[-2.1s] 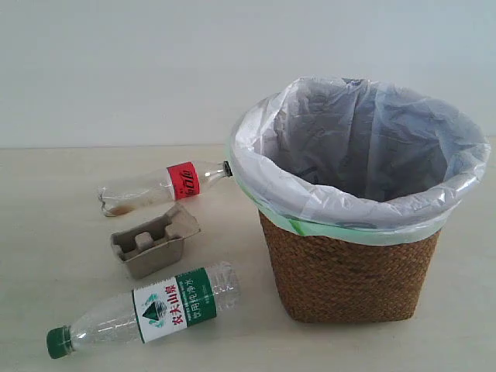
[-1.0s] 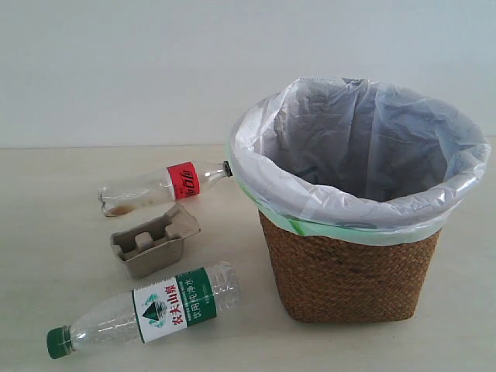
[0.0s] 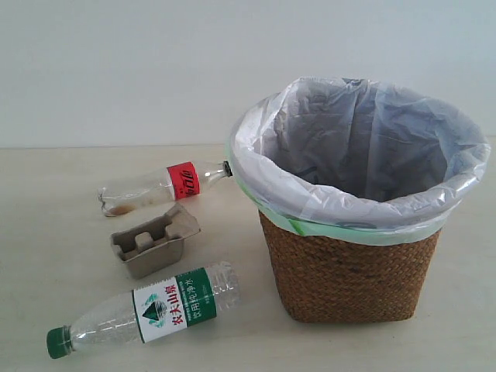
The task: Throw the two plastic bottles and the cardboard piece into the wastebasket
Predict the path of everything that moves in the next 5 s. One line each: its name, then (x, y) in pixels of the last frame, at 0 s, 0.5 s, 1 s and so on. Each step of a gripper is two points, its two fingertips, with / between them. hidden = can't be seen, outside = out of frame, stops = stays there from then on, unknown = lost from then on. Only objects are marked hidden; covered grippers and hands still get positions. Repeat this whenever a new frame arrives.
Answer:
green-label water bottle: (149, 310) (149, 310) (149, 310) (149, 310) (149, 310) (149, 310) (152, 320) (154, 322) (148, 333) (33, 161) hidden
robot's left gripper: outside outside (16, 199)/(39, 220) (94, 266)/(97, 309) (109, 287)/(116, 328) (119, 294)/(126, 334) (125, 328)/(134, 367) (135, 348)/outside outside outside/(29, 277) outside

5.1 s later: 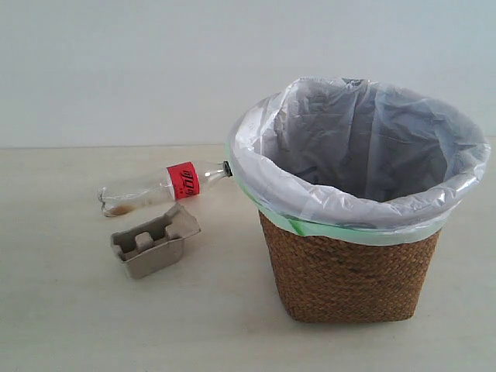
green-label water bottle: hidden (75, 44) (68, 19) hidden (321, 68) hidden hidden hidden hidden hidden hidden
robot's left gripper: outside outside outside outside/(30, 151) outside outside (54, 60)/(129, 81) (64, 177)/(122, 210) (122, 202)/(159, 238) (135, 212)/(167, 250) (137, 243)/(166, 282)

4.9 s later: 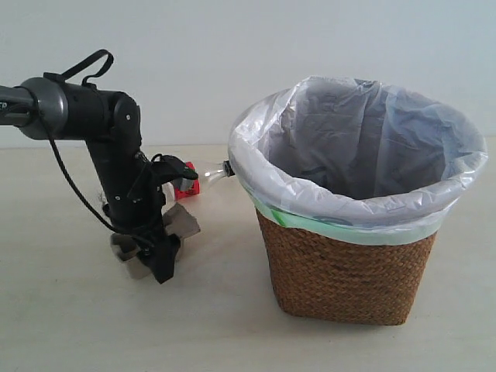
cardboard tray piece: (154, 242) (154, 242) (150, 242) (108, 169) hidden hidden (64, 89) hidden hidden (401, 166) (379, 194)
robot's left gripper: (137, 240)/(166, 278) (142, 246)/(163, 274) (142, 254)/(156, 269) (68, 167)/(90, 178) outside (38, 172)/(60, 155) (180, 0)/outside outside outside (216, 2)/outside (61, 129)/(120, 140)

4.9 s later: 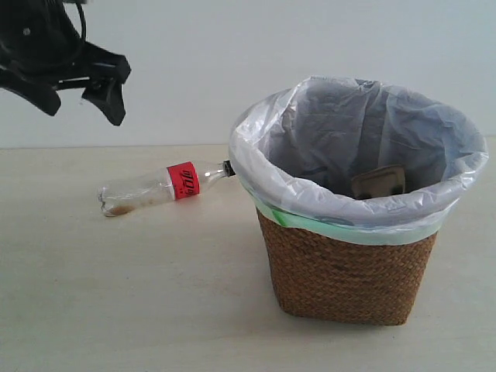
red-label cola bottle: (160, 188) (160, 188) (160, 188) (160, 188) (160, 188) (161, 188) (161, 181) (154, 144) (127, 102) (25, 40) hidden
robot's left gripper: (59, 110)/(120, 120) (79, 149)/(118, 179) (101, 150)/(116, 187) (117, 148)/(129, 184) (124, 150)/(138, 186) (131, 174)/(140, 210) (135, 185)/(143, 217) (131, 187)/(142, 210) (113, 130)/(138, 143) (16, 64)/(53, 71) outside

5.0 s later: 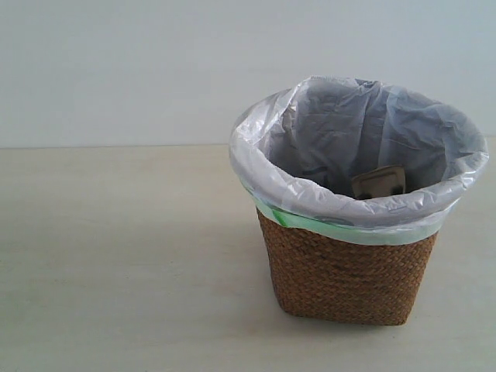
red-label cola bottle: hidden (150, 48) (118, 31) hidden (50, 68) (349, 128) (367, 163) (386, 198) stops
robot's left gripper: outside (150, 82)/(179, 82) (139, 17)/(173, 14) outside (46, 112)/(80, 108) outside (119, 59)/(168, 48) (91, 194)/(97, 195) (82, 212)/(85, 211) (80, 221)/(83, 220) (79, 220)/(83, 220)

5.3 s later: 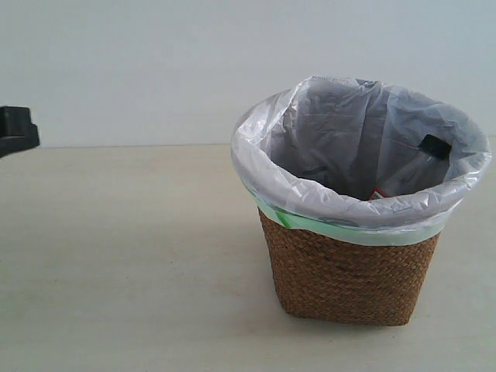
robot's left gripper: (24, 133)/(27, 132) outside outside outside outside outside stops

